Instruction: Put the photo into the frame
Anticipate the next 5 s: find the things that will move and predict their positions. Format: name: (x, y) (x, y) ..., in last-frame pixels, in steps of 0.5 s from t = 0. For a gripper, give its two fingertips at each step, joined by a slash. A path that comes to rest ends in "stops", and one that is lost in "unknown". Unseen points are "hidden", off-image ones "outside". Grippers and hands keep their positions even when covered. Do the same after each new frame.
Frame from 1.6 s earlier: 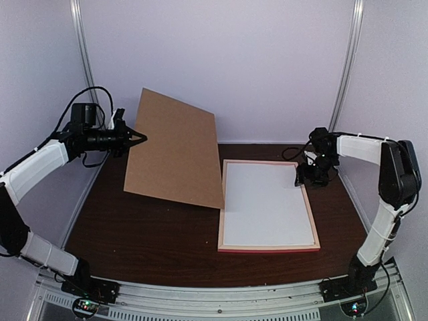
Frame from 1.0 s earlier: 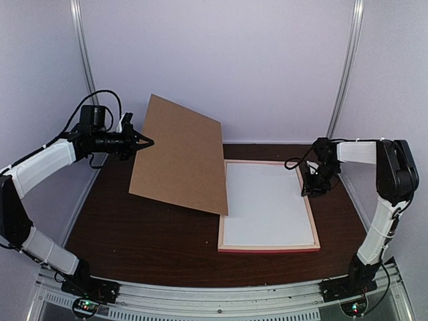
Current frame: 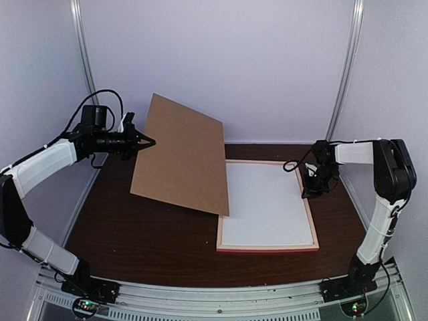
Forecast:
brown backing board: (185, 154) (199, 156) (212, 161) (228, 176) (232, 184) (219, 175) (174, 147) (143, 160) (153, 169) (163, 168) (172, 170)
wooden picture frame: (263, 203) (246, 205) (231, 207) stops
robot's left gripper: (155, 143)/(155, 143) (166, 145)/(166, 145) (183, 150)/(183, 150) (200, 166)/(201, 166) (205, 174)/(205, 174) (199, 154)/(200, 154) (151, 128)/(151, 128) (141, 145)/(141, 145) (153, 148)/(153, 148) (164, 148)/(166, 148) (177, 149)/(184, 148)
robot's right gripper: (302, 197)/(306, 198) (280, 199)/(283, 199) (269, 197)/(278, 199) (285, 183)/(295, 186) (288, 185)/(299, 188) (280, 179)/(292, 182) (273, 172)/(285, 175) (262, 172)/(274, 175) (245, 171)/(257, 175) (209, 133)/(220, 144) (189, 119)/(199, 133)

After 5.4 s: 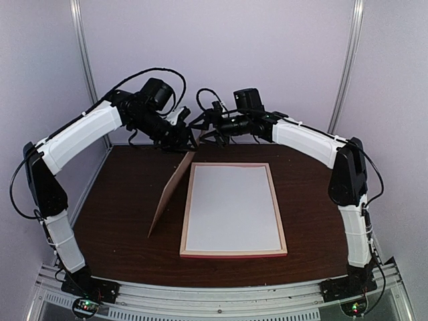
brown backing board: (177, 177) (183, 182) (189, 187) (202, 185) (231, 171) (238, 189) (237, 190) (235, 192) (233, 194) stops
robot's left gripper: (186, 153)/(197, 150) (186, 151)/(198, 148) (180, 153)/(192, 151) (164, 159)/(181, 157) (157, 160)/(178, 157) (163, 165)/(184, 162) stops
robot's right gripper: (190, 126)/(200, 139) (201, 147)/(207, 152) (215, 159)/(216, 159) (231, 157)/(231, 158) (264, 146)/(264, 147) (270, 162)/(270, 162) (268, 165)/(268, 165) (266, 168)/(266, 168) (265, 170)/(265, 170) stops

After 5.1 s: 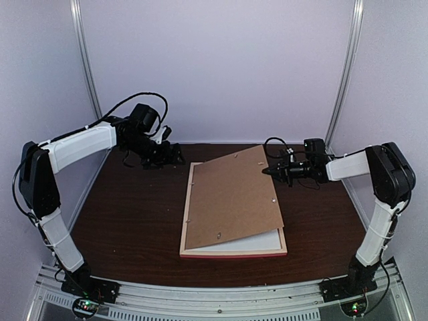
robot's left gripper: (163, 167)/(184, 163) (164, 169)/(185, 165) (165, 170)/(186, 167) (169, 177)/(189, 173) (179, 181)/(197, 180) (191, 174)/(207, 174) (195, 180)/(212, 181) (192, 181)/(210, 184) (191, 186)/(209, 187) (189, 189)/(208, 189) (186, 195)/(206, 196)
robot's right gripper: (263, 172)/(263, 172) (262, 174)/(262, 174) (261, 175)/(262, 177) (261, 177)/(263, 183) (260, 179)/(263, 185) (260, 180)/(263, 186) stops

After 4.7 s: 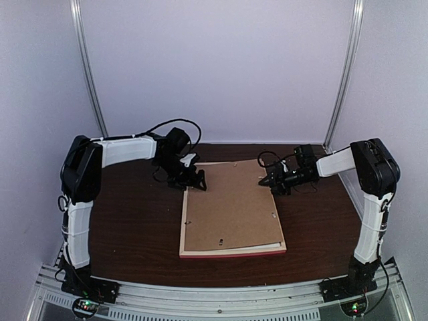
robot's left gripper: (186, 190)/(206, 190) (188, 201)/(208, 203) (188, 212)/(209, 216) (188, 215)/(208, 219) (188, 217)/(209, 222) (188, 221)/(209, 226) (188, 224)/(209, 229) (188, 223)/(209, 228) (186, 207)/(208, 214) (177, 198)/(200, 205) (174, 196)/(197, 201)

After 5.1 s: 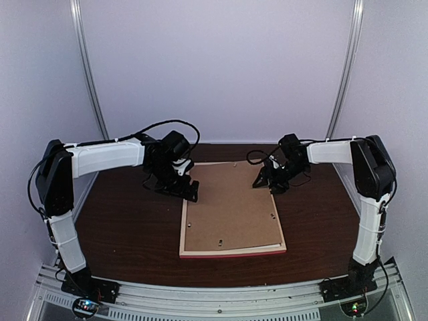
robot's left gripper: (173, 195)/(196, 200) (188, 195)/(209, 197) (197, 204)/(217, 205) (194, 199)/(215, 201) (175, 193)/(196, 196) (171, 190)/(193, 193) (170, 182)/(192, 185) (172, 181)/(193, 185) (175, 184)/(195, 188) (176, 185)/(195, 190) (179, 185)/(194, 190)
robot's right gripper: (253, 186)/(265, 192) (255, 188)/(267, 193) (256, 188)/(269, 193) (260, 188)/(273, 191) (265, 193)/(276, 194) (268, 196)/(274, 197) (269, 198)/(273, 199) stops

